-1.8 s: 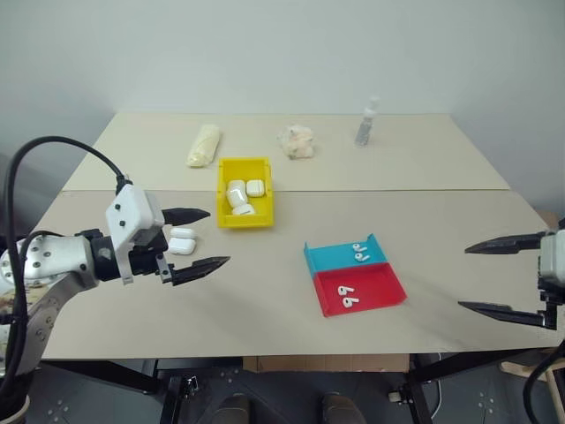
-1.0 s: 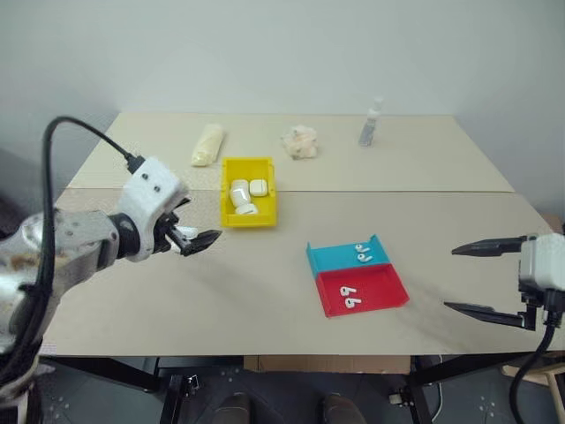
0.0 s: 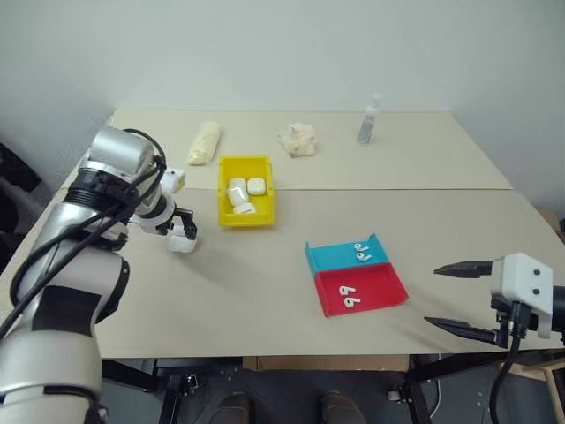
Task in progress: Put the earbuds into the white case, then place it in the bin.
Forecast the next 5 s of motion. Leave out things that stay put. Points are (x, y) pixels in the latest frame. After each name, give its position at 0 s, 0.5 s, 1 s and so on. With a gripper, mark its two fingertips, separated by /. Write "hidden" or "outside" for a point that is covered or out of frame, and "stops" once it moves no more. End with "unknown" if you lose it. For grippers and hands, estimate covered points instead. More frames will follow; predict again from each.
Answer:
white earbud charging case: (182, 240) (182, 240) (182, 240) (182, 240) (185, 198) (230, 190) (267, 219) (277, 237) (281, 245) stops
left gripper: (157, 226)/(193, 239) (160, 235)/(196, 243) (163, 240)/(200, 246) (166, 242)/(198, 247) (172, 198)/(198, 210) (220, 186)/(246, 207) (257, 210)/(284, 235) (267, 227)/(292, 253) (271, 233)/(296, 260) stops
right gripper: (433, 271)/(424, 318) (437, 275)/(424, 321) (438, 275)/(424, 320) (438, 274)/(423, 317) (437, 262)/(428, 310) (406, 261)/(415, 310) (375, 270)/(389, 312) (358, 280)/(367, 308) (350, 288)/(356, 308) (349, 293)/(353, 308) (349, 297)/(352, 306)

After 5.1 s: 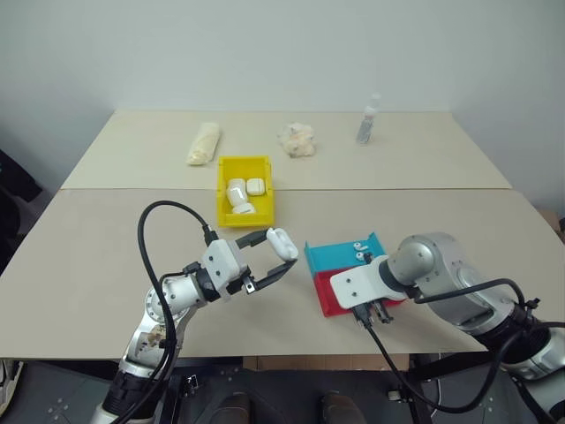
white earbud charging case: (282, 245) (283, 245) (304, 240) (323, 237) (325, 237) (325, 237) (325, 240) (304, 254) (284, 273) (281, 278) (281, 278)
white earbud: hidden hidden (364, 164) (347, 185) (330, 210) (328, 217) (328, 227) (307, 243) (286, 262) (282, 267) (282, 267)
left gripper: (272, 233)/(297, 260) (273, 233)/(298, 260) (293, 228)/(320, 261) (313, 223)/(339, 262) (316, 222)/(341, 263) (315, 222)/(341, 263) (316, 225)/(341, 265) (297, 239)/(317, 277) (277, 259)/(296, 293) (274, 264)/(293, 298) (274, 264)/(294, 298)
right gripper: (350, 298)/(351, 306) (351, 281)/(353, 289) (359, 181)/(355, 196) (342, 178)/(339, 196) (325, 202)/(323, 219) (324, 209)/(321, 226) (326, 211)/(323, 239) (345, 189)/(342, 218) (350, 215)/(348, 234) (354, 233)/(354, 249) (355, 239)/(356, 252)

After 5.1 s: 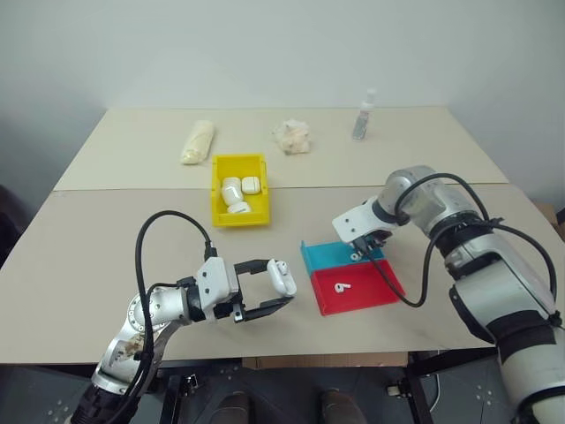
white earbud charging case: (282, 278) (281, 280) (281, 281) (282, 281) (282, 281) (293, 261) (315, 231) (318, 233) (318, 236) (320, 240) (323, 244)
white earbud: (282, 267) (282, 269) (282, 270) (282, 270) (282, 270) (293, 250) (318, 218) (320, 221) (321, 224) (321, 229) (325, 234)
white earbud: hidden hidden hidden hidden hidden (335, 201) (374, 189) (345, 215) (331, 232) (330, 243) (332, 250)
left gripper: (275, 264)/(294, 298) (274, 267)/(293, 299) (275, 267)/(294, 299) (275, 268)/(294, 300) (275, 268)/(294, 300) (284, 247)/(306, 281) (305, 218)/(333, 255) (306, 220)/(336, 258) (308, 223)/(337, 260) (310, 227)/(336, 263) (316, 231)/(337, 264)
right gripper: (355, 240)/(357, 253) (353, 242)/(355, 252) (353, 243)/(355, 251) (353, 244)/(354, 251) (353, 244)/(354, 251) (335, 195)/(332, 207) (375, 182)/(365, 200) (346, 208)/(337, 225) (334, 220)/(327, 236) (338, 219)/(333, 232) (332, 219)/(330, 223)

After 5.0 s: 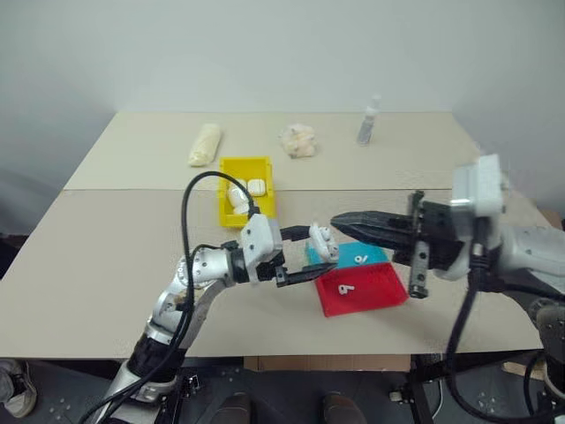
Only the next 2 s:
white earbud charging case: (323, 244) (336, 233) (300, 211) (255, 183) (259, 189)
left gripper: (316, 231)/(337, 264) (329, 222)/(344, 255) (291, 201)/(310, 220) (243, 176)/(267, 175) (239, 172)/(278, 176)
right gripper: (332, 219)/(330, 223) (316, 245)/(314, 247) (331, 238)/(329, 241) (348, 230)/(346, 232) (355, 247)/(353, 250)

